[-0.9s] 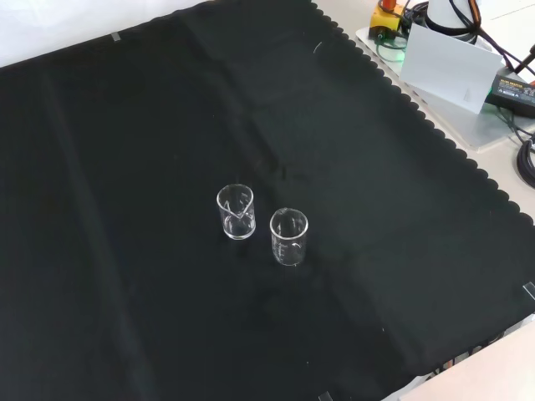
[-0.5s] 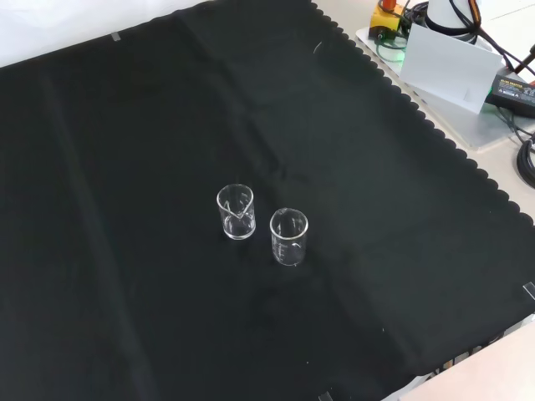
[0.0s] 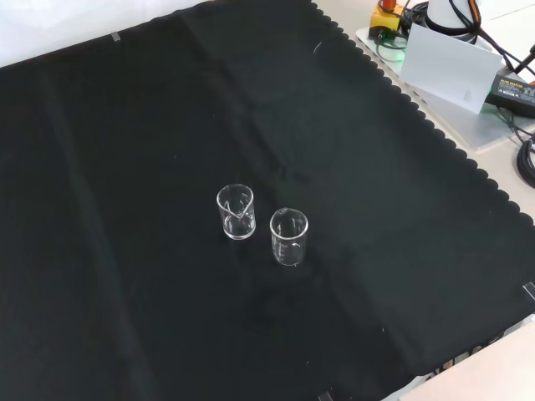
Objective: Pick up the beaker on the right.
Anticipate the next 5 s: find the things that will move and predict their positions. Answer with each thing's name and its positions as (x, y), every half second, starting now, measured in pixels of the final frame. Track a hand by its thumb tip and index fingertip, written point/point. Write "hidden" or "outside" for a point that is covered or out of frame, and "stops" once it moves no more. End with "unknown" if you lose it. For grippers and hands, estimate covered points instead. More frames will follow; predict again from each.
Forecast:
white and black robot hand: outside outside outside (240, 46)/(193, 39) (230, 75)/(177, 66) (218, 113)/(162, 109) (220, 146)/(166, 149) (233, 165)/(179, 175) (246, 169)/(193, 181) (259, 170)/(206, 183) (259, 178)/(206, 190)

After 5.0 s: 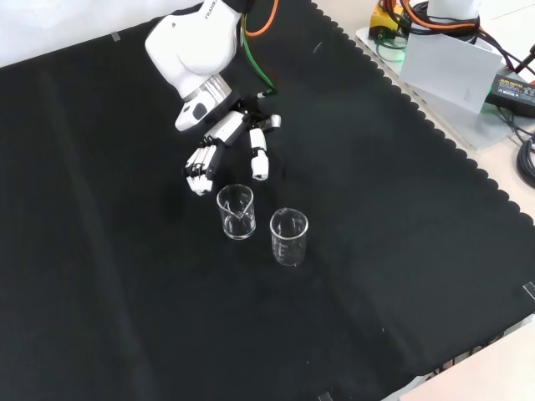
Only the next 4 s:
white and black robot hand: (259, 178)/(206, 190) (259, 187)/(206, 201) (261, 193)/(207, 207) (261, 198)/(208, 212) (260, 203)/(206, 215) (260, 206)/(206, 219) (260, 208)/(206, 222) (261, 209)/(212, 224) (264, 204)/(224, 216)

